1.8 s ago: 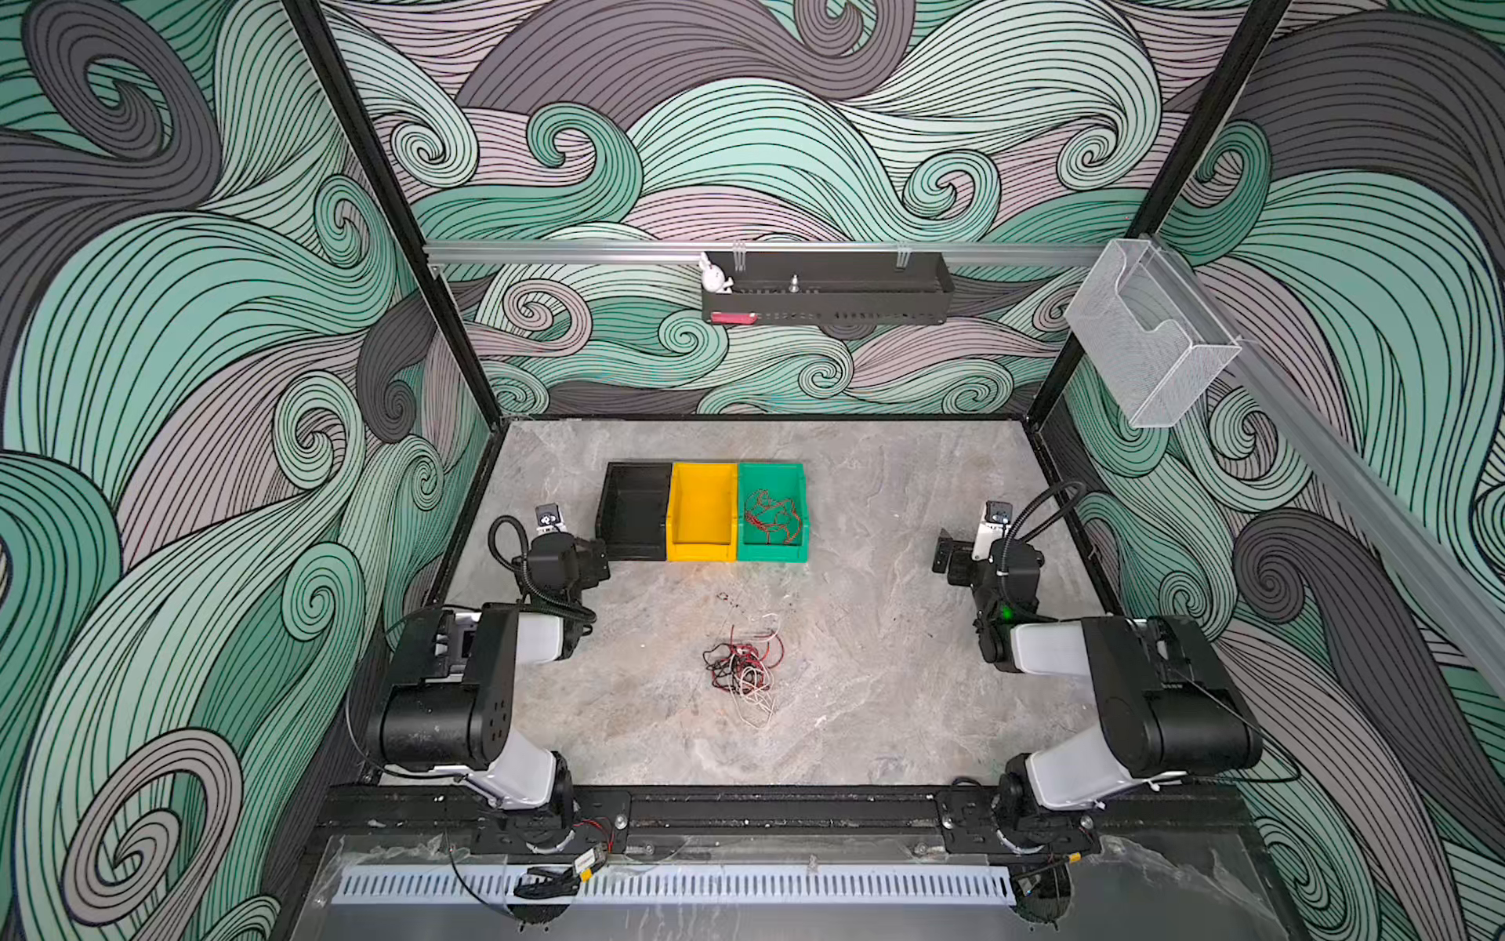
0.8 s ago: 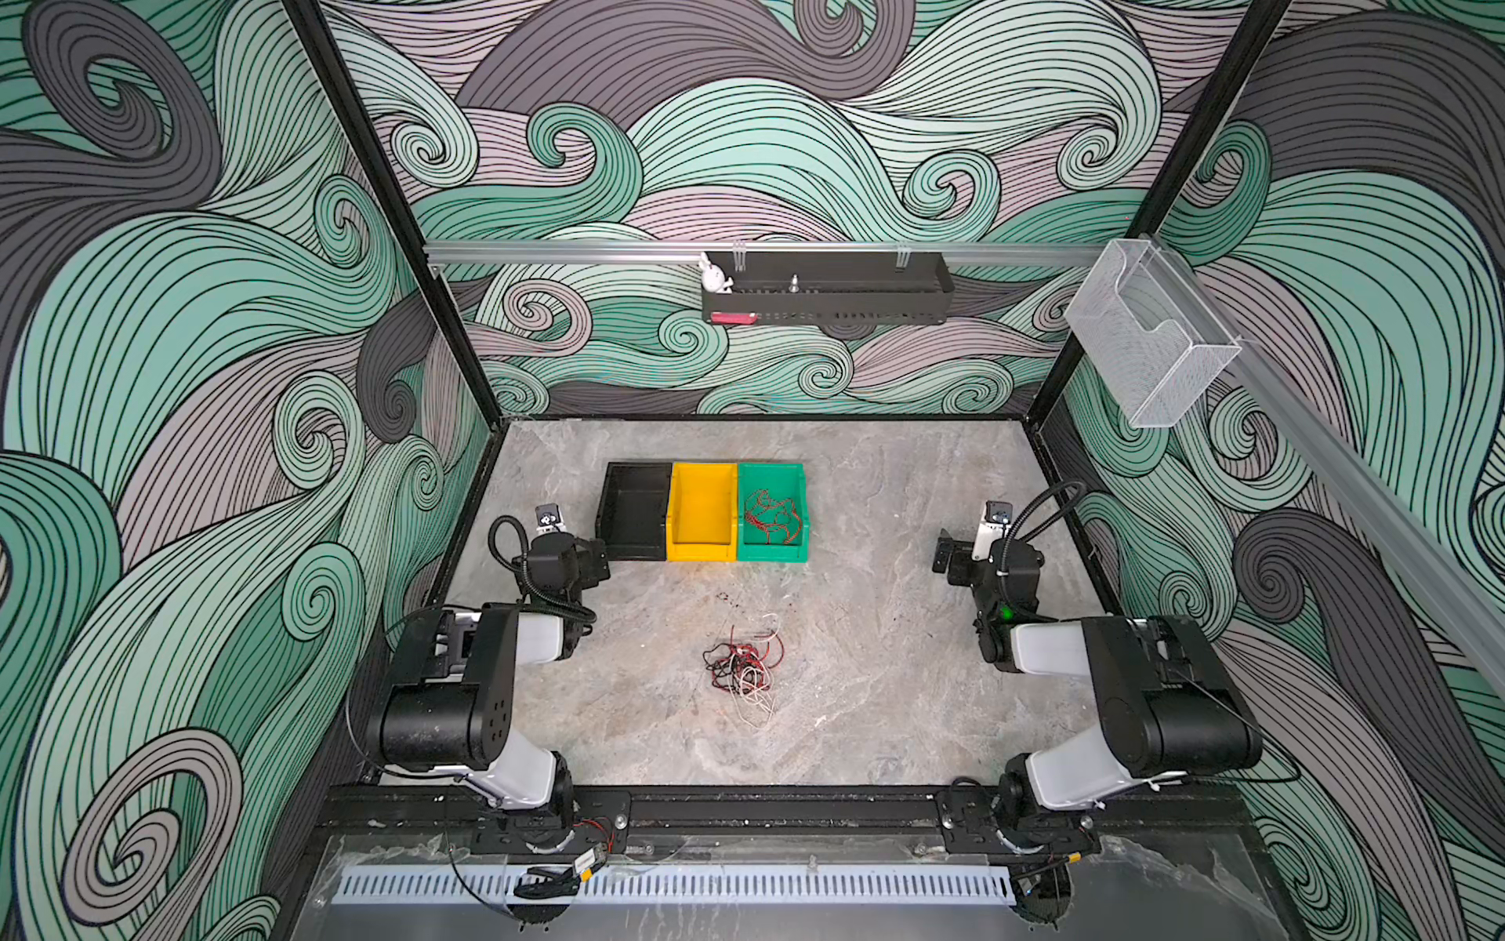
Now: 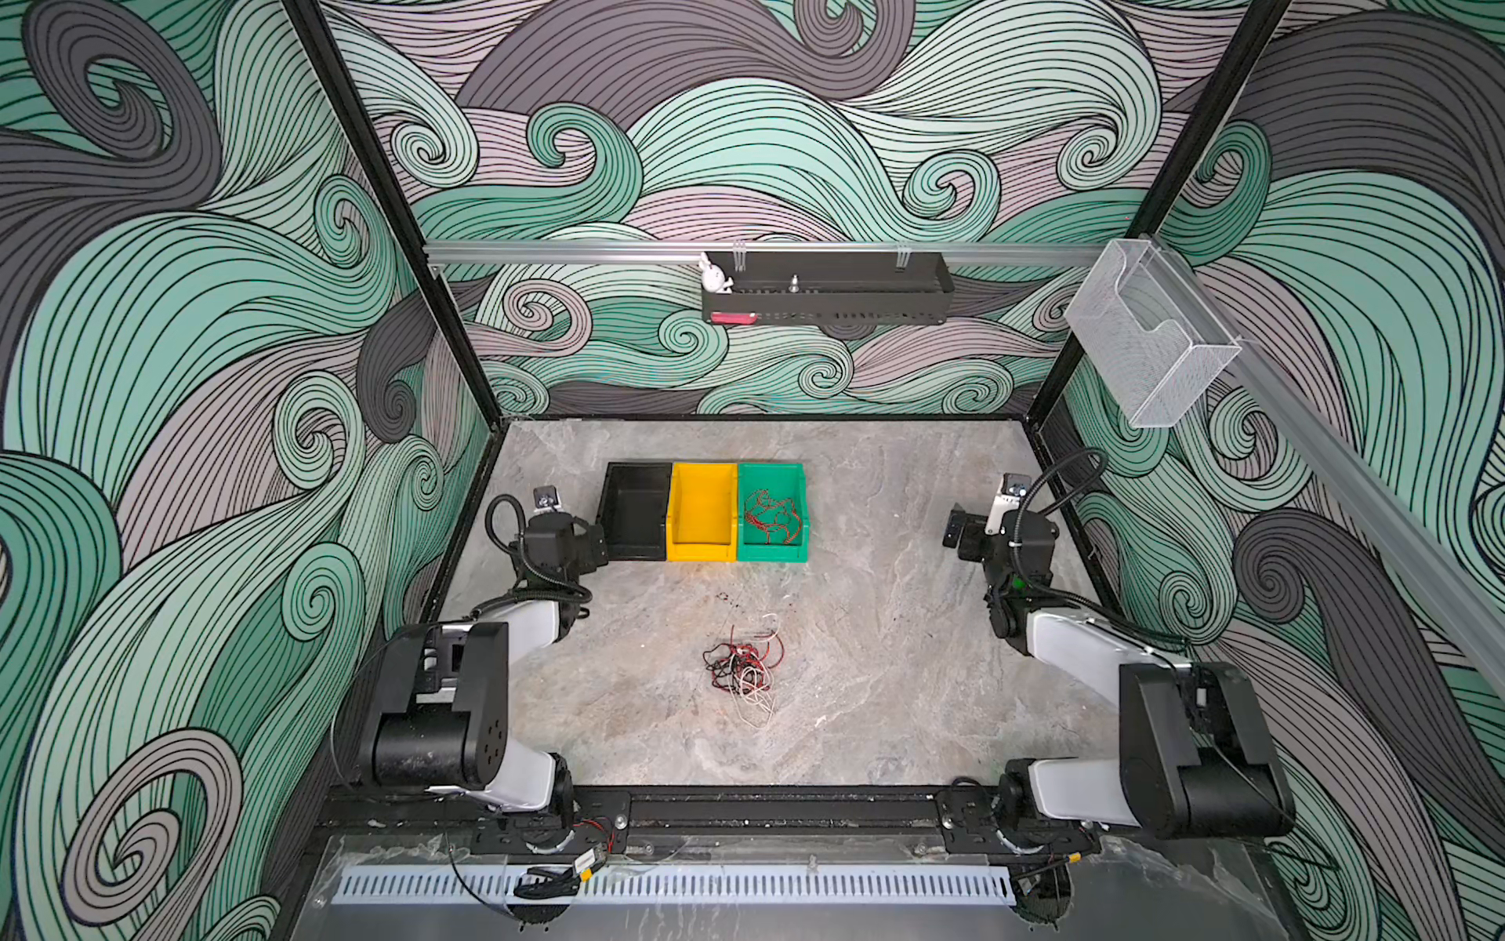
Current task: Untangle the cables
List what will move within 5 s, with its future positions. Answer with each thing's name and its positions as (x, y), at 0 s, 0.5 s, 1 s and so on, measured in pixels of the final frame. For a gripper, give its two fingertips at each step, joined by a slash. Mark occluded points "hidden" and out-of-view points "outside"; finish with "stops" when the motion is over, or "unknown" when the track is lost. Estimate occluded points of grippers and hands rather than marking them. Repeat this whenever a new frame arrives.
left gripper: (607, 558)/(602, 534) (618, 532)/(607, 494) (682, 614)/(679, 579) (721, 666)/(723, 633) (723, 673)/(724, 639) (726, 680)/(726, 645) (727, 678)/(727, 653) (724, 672)/(724, 659) (721, 672)/(721, 662) (730, 676)/(730, 667) (734, 678)/(734, 668)
right gripper: (945, 543)/(952, 513) (910, 543)/(910, 508) (851, 610)/(837, 576) (810, 649)/(787, 618) (796, 649)/(775, 622) (782, 649)/(762, 626) (769, 662)/(752, 642) stops

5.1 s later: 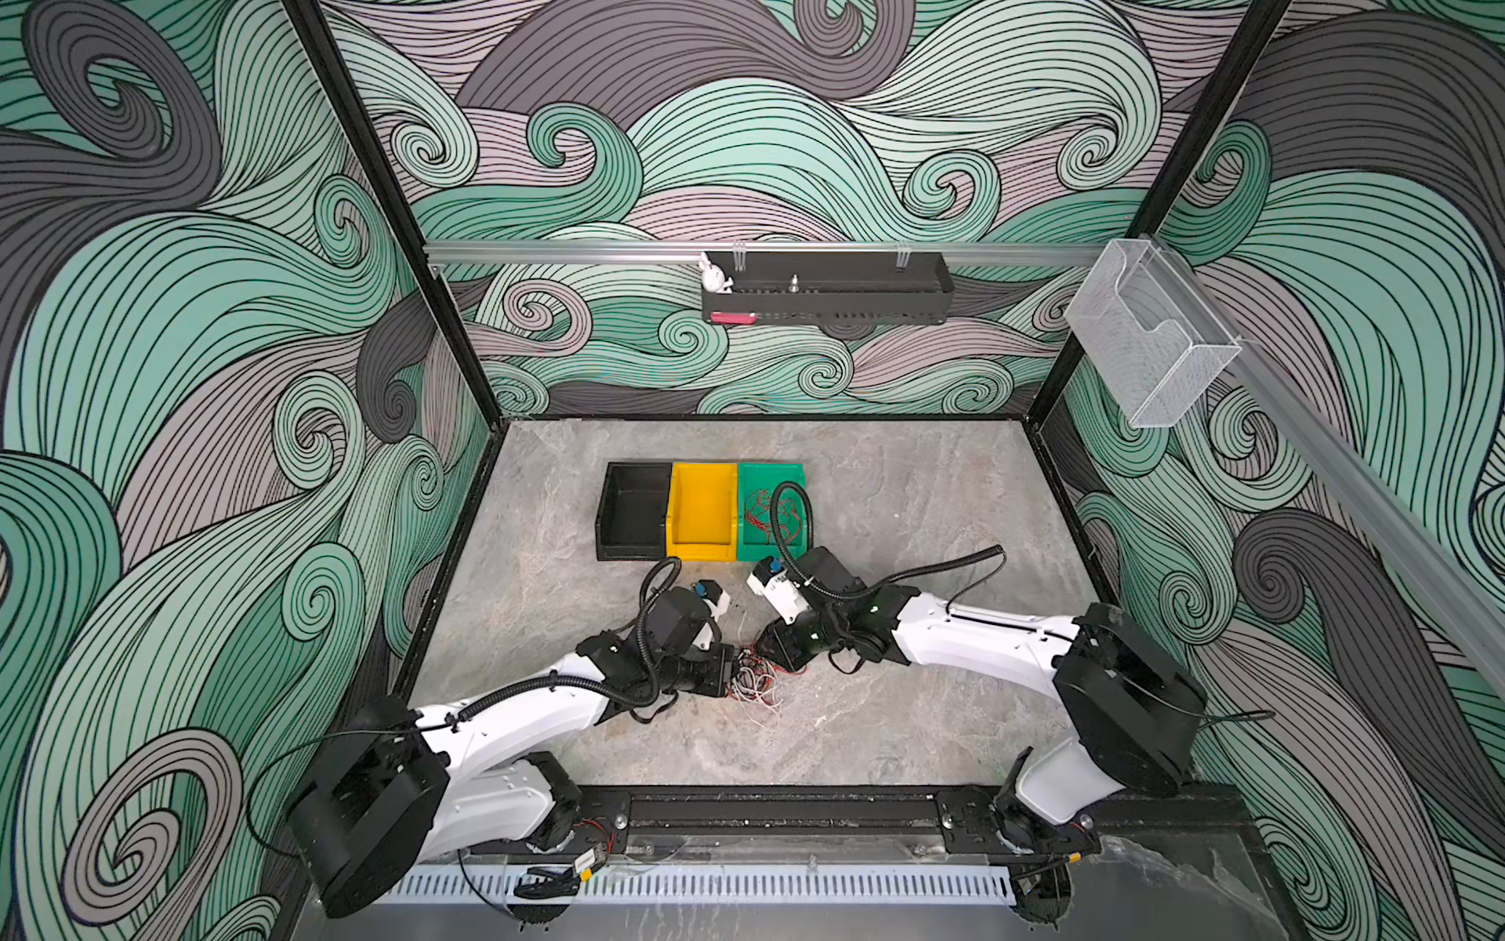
red cable: (760, 673) (758, 661) (769, 642) (792, 623) (874, 623) (851, 617) (805, 566) (776, 512) stops
white cable: (748, 678) (738, 671) (727, 666) (704, 667) (688, 670) (698, 673) (707, 668) stops
tangled red and black cables: (745, 673) (734, 666) (720, 658) (698, 656) (683, 656) (693, 661) (703, 659) stops
left gripper: (734, 678)/(734, 668) (722, 676)/(722, 666) (706, 675)/(706, 666) (686, 675)/(686, 666) (673, 675)/(673, 666) (684, 677)/(684, 668) (698, 673)/(698, 664) stops
right gripper: (771, 659)/(760, 645) (780, 649)/(771, 640) (816, 627)/(812, 620) (862, 613)/(860, 605) (892, 605)/(889, 598) (865, 602)/(863, 595) (817, 550)/(815, 542) (787, 489)/(785, 482) (779, 493)/(776, 484) (782, 508)/(780, 492) (790, 510)/(786, 489)

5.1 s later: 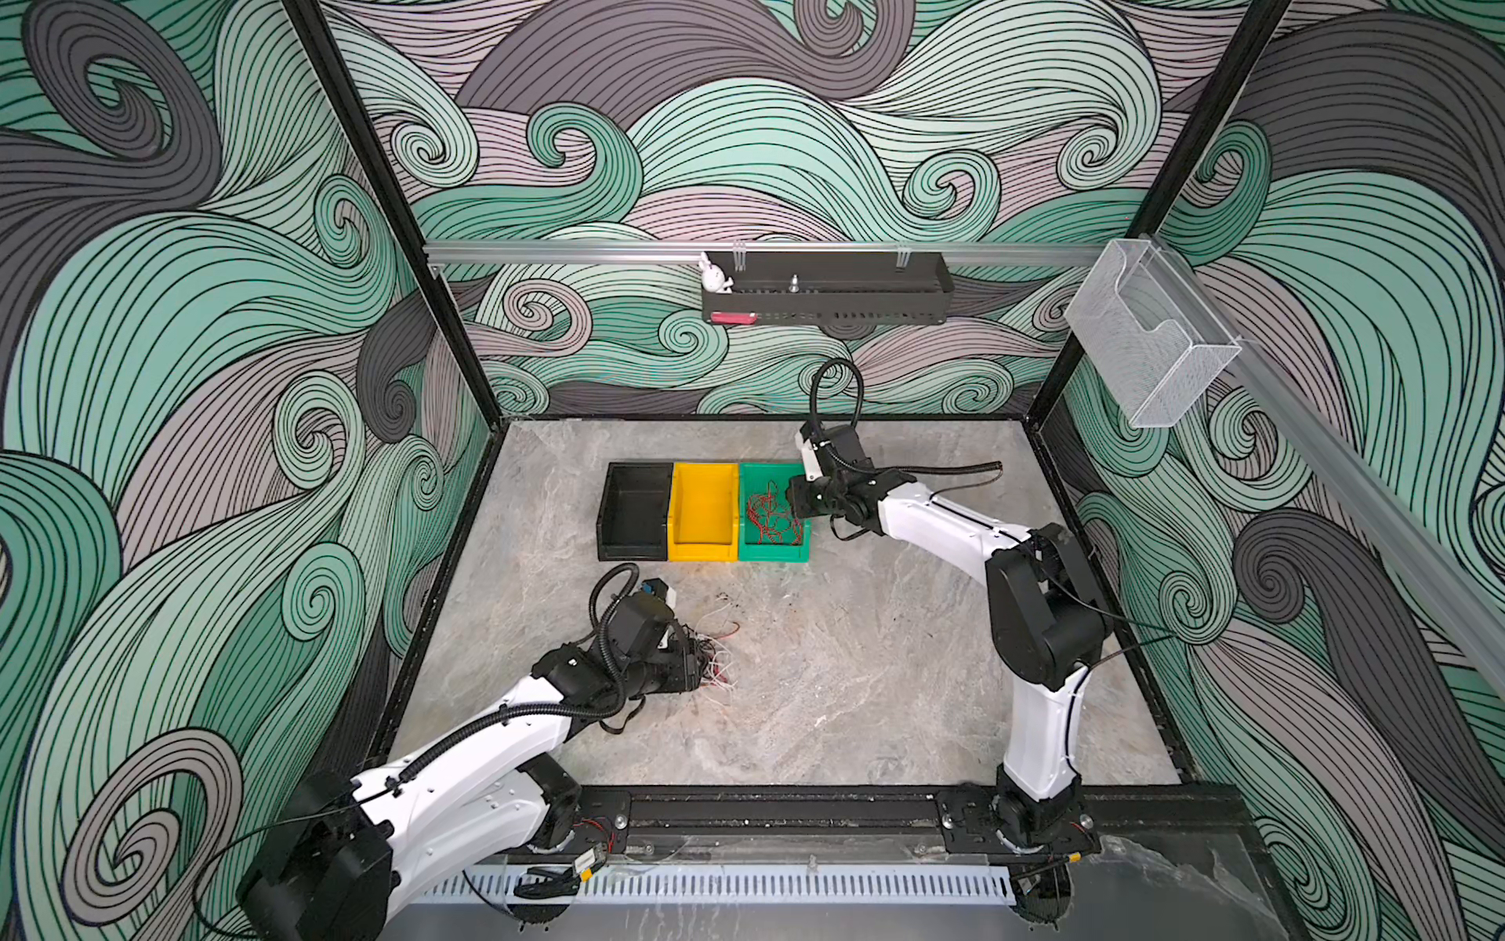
red cable: (774, 518) (774, 518) (774, 518) (776, 518) (804, 529) (831, 539) (843, 537) stops
black bin: (633, 510) (633, 510) (633, 510) (634, 511) (663, 518) (690, 524) (703, 517) stops
yellow bin: (701, 510) (701, 510) (701, 510) (703, 511) (732, 521) (760, 529) (774, 524) stops
green bin: (774, 510) (774, 510) (774, 510) (776, 511) (805, 523) (833, 534) (845, 530) stops
right gripper: (793, 510)/(788, 487) (806, 524)/(799, 501) (804, 522)/(799, 499) (801, 521)/(799, 504) (830, 534)/(827, 517) (856, 546)/(854, 529) (863, 544)/(859, 522) (823, 585)/(810, 557) (761, 654)/(752, 643) (757, 654)/(750, 647) (775, 652)/(770, 645)

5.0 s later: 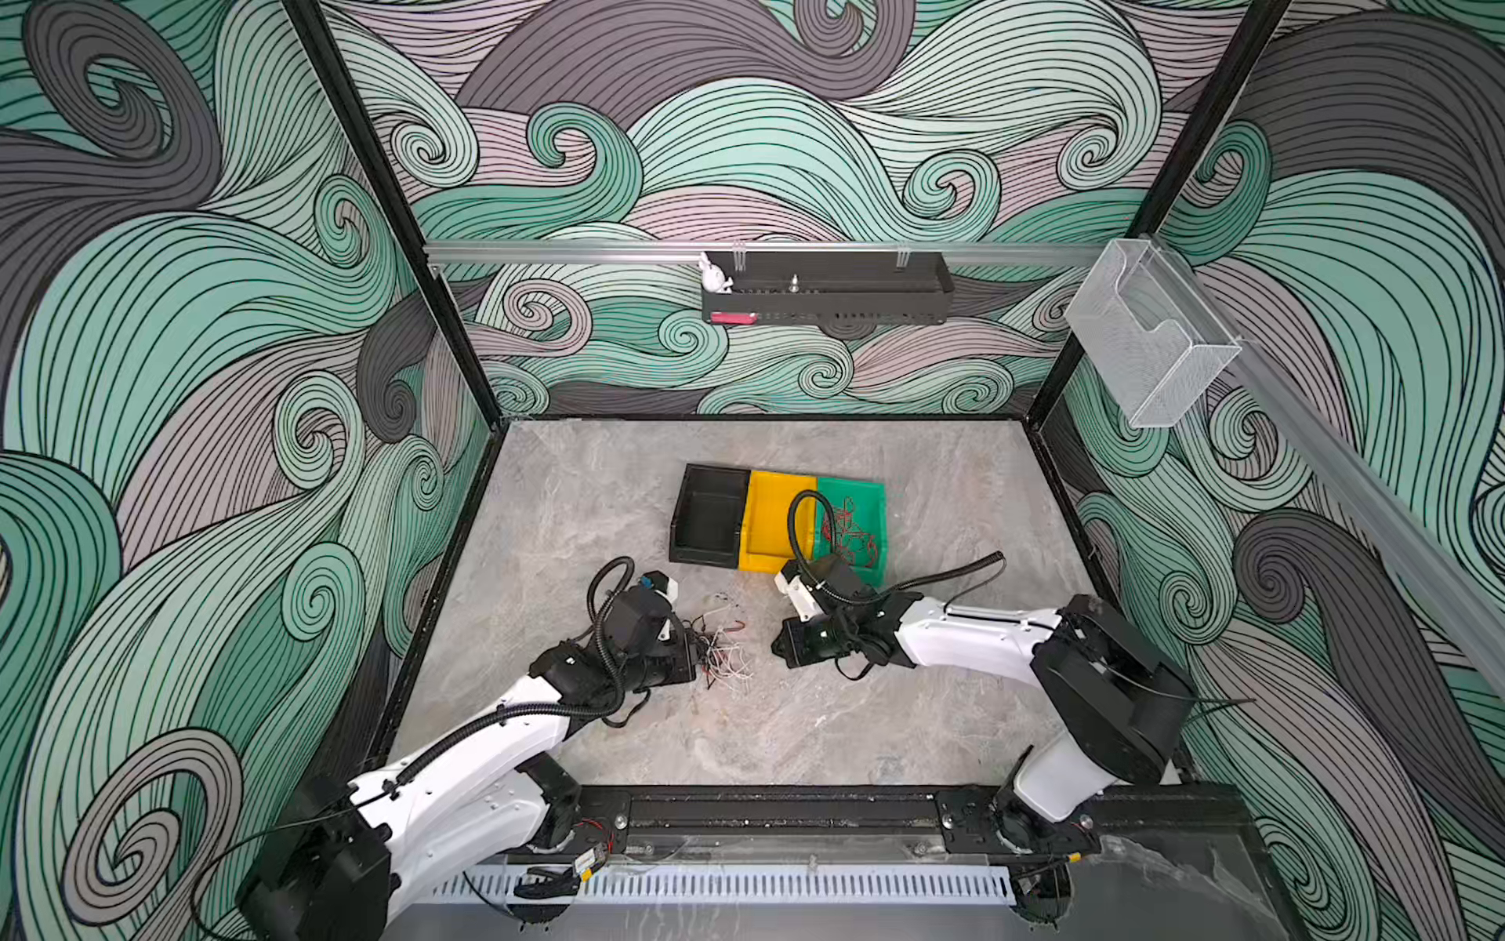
white cable: (720, 656) (720, 659) (720, 661) (718, 662) (714, 664) (711, 665) (709, 659) (719, 642) (749, 629) (782, 624) (810, 612)
tangled red and black cables: (710, 647) (710, 650) (710, 652) (708, 653) (705, 656) (701, 658) (697, 657) (682, 653) (665, 652) stops
left gripper: (696, 663)/(696, 654) (698, 665)/(698, 655) (698, 666)/(698, 656) (696, 667)/(696, 657) (692, 668)/(692, 659) (687, 670)/(687, 661) (683, 669)/(683, 659) (668, 667)/(668, 657) (651, 668)/(651, 659) stops
right gripper: (776, 652)/(771, 645) (761, 657)/(744, 641) (750, 658)/(728, 639) (747, 661)/(726, 643) (742, 667)/(721, 649) (737, 672)/(716, 655) (736, 654)/(728, 645) (774, 635)/(770, 627) (830, 623)/(828, 614) (880, 611)/(878, 601) (901, 594)/(899, 585)

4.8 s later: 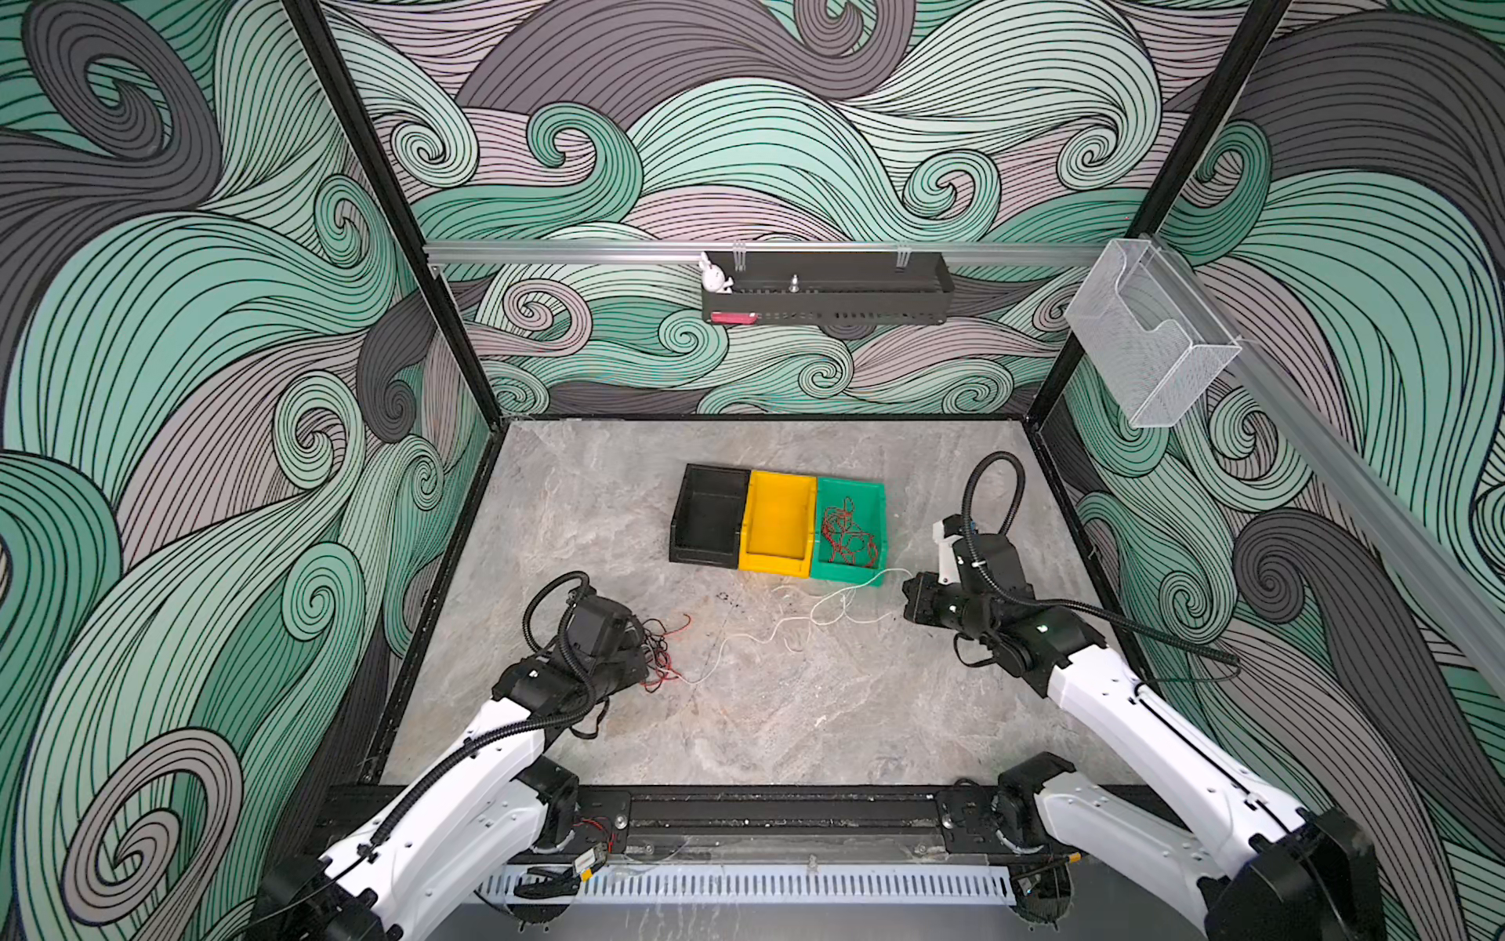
white cable: (814, 612) (804, 612) (788, 621) (789, 618) (790, 615) (789, 608) (786, 599) (784, 590) (786, 589) (811, 652) (832, 690)
left gripper: (644, 668)/(644, 659) (651, 666)/(651, 652) (680, 640)/(682, 612) (701, 643)/(709, 616) (723, 646)/(737, 619) (722, 638)/(736, 615) (707, 623)/(716, 605) (692, 608)/(695, 595) (673, 605)/(674, 593) (661, 609)/(661, 596) (672, 625)/(674, 599)
right gripper: (905, 595)/(903, 586) (894, 590)/(891, 583) (844, 605)/(842, 598) (838, 602)/(836, 595) (832, 599)/(830, 592) (845, 598)/(842, 590) (869, 598)/(867, 590) (893, 598)/(891, 590) (918, 598)/(916, 590) (932, 604)/(923, 590) (897, 620)/(882, 602)

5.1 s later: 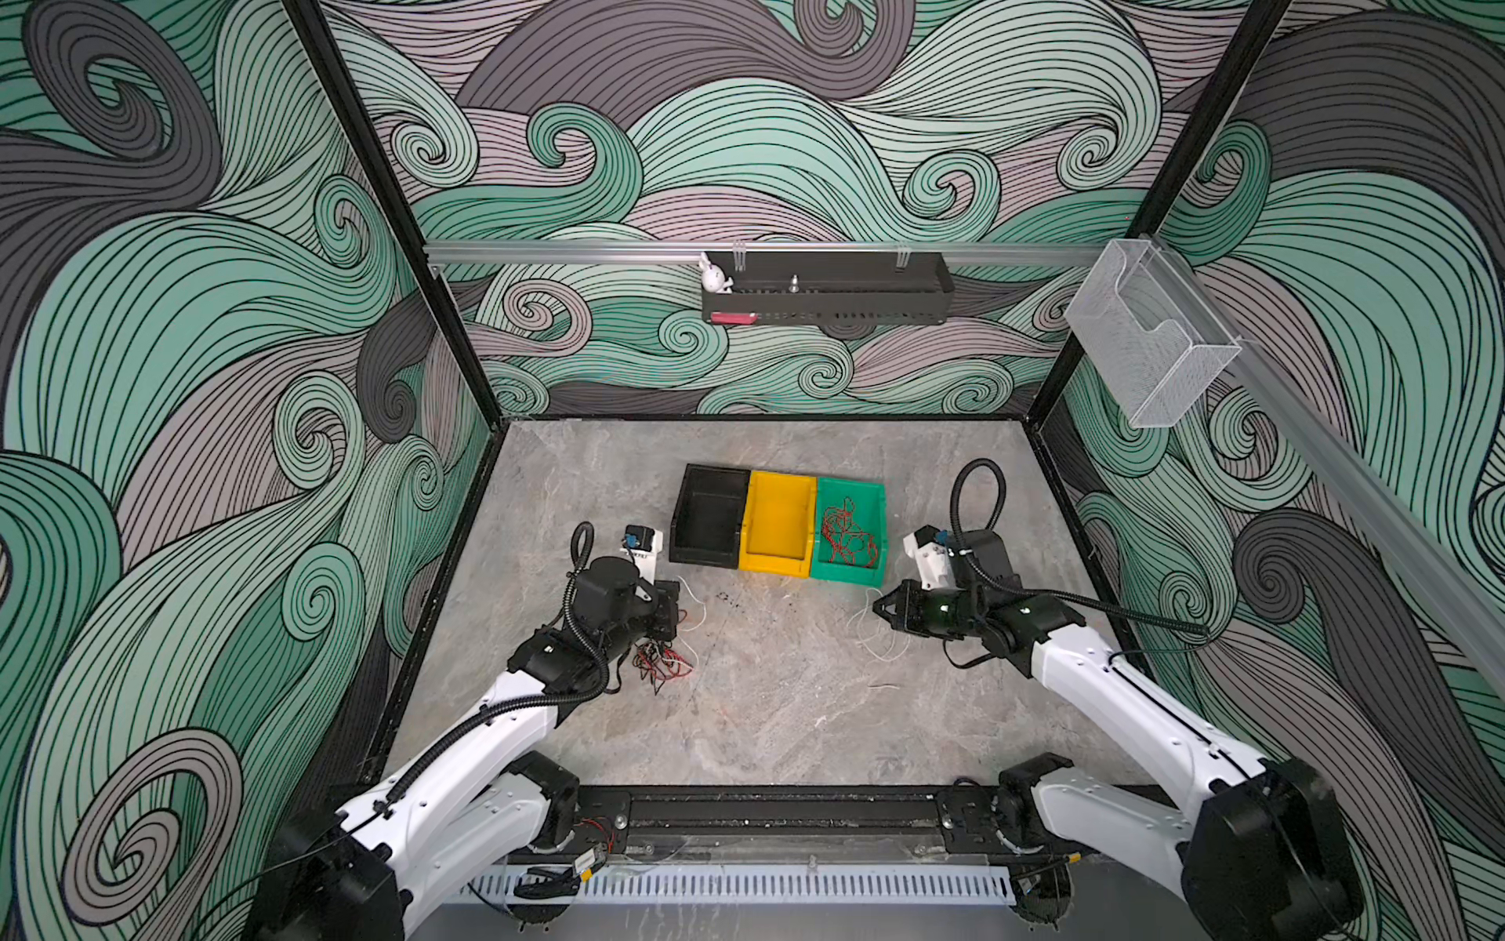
white cable: (835, 692) (835, 692) (835, 692) (835, 692) (835, 692) (835, 692) (831, 694) (806, 673) (737, 587) (703, 537) (708, 516)
left gripper: (675, 628)/(677, 600) (696, 659)/(701, 626) (710, 670)/(717, 630) (712, 670)/(720, 630) (708, 670)/(727, 628) (703, 670)/(724, 623) (697, 678)/(718, 629) (687, 684)/(702, 634) (677, 688)/(689, 639) stops
right gripper: (889, 623)/(872, 605) (872, 652)/(856, 630) (882, 661)/(865, 635) (872, 670)/(863, 642) (875, 680)/(863, 656) (865, 694)/(851, 673) (846, 696)/(838, 683) (821, 674)/(816, 664) (743, 595)/(738, 585) (713, 531)/(708, 522) (720, 510)/(715, 501)

